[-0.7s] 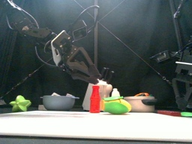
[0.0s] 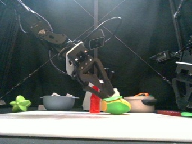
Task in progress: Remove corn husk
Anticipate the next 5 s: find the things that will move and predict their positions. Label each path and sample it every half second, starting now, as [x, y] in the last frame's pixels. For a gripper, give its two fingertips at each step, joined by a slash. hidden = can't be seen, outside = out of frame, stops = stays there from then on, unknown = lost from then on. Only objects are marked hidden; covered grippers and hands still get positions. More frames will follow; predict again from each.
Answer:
toy corn with green husk: [116, 106] [119, 106] [121, 106] [121, 106] [119, 106] [116, 106] stops
red toy ketchup bottle: [95, 100] [95, 101] [94, 101] [82, 105] [80, 108] stops
left gripper: [112, 95]/[107, 99] [117, 100]/[110, 103] [121, 105]/[112, 106] [125, 101]/[112, 104] [128, 97]/[111, 103] [128, 100]/[108, 105] [127, 101]/[107, 106] [126, 102]/[107, 106] [116, 105]/[103, 109] [111, 108]/[103, 110] [111, 111]/[107, 110]
right gripper: [184, 110]/[181, 108] [184, 111]/[181, 109] [184, 112]/[181, 110] [184, 112]/[181, 110] [184, 112]/[181, 110] [185, 112]/[181, 110] [185, 113]/[181, 110] [185, 113]/[181, 111] [185, 114]/[181, 111] [185, 116]/[181, 111] [181, 114]/[177, 111]

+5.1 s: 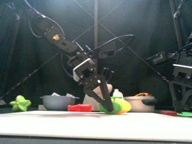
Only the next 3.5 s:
toy corn with green husk: [115, 106] [116, 105] [115, 101] [118, 82] [119, 77] [120, 76] stops
left gripper: [111, 111]/[107, 109] [111, 112]/[108, 110] [109, 110]/[107, 107] [113, 90]/[110, 89] [115, 84]/[111, 84] [116, 82]/[113, 82] [116, 82]/[113, 84] [116, 83]/[114, 85]
right gripper: [180, 113]/[176, 111] [178, 113]/[175, 111] [161, 97]/[157, 95] [133, 68]/[130, 64] [123, 65]/[121, 62] [115, 68]/[114, 65] [114, 69]/[113, 66] [113, 69]/[112, 66]

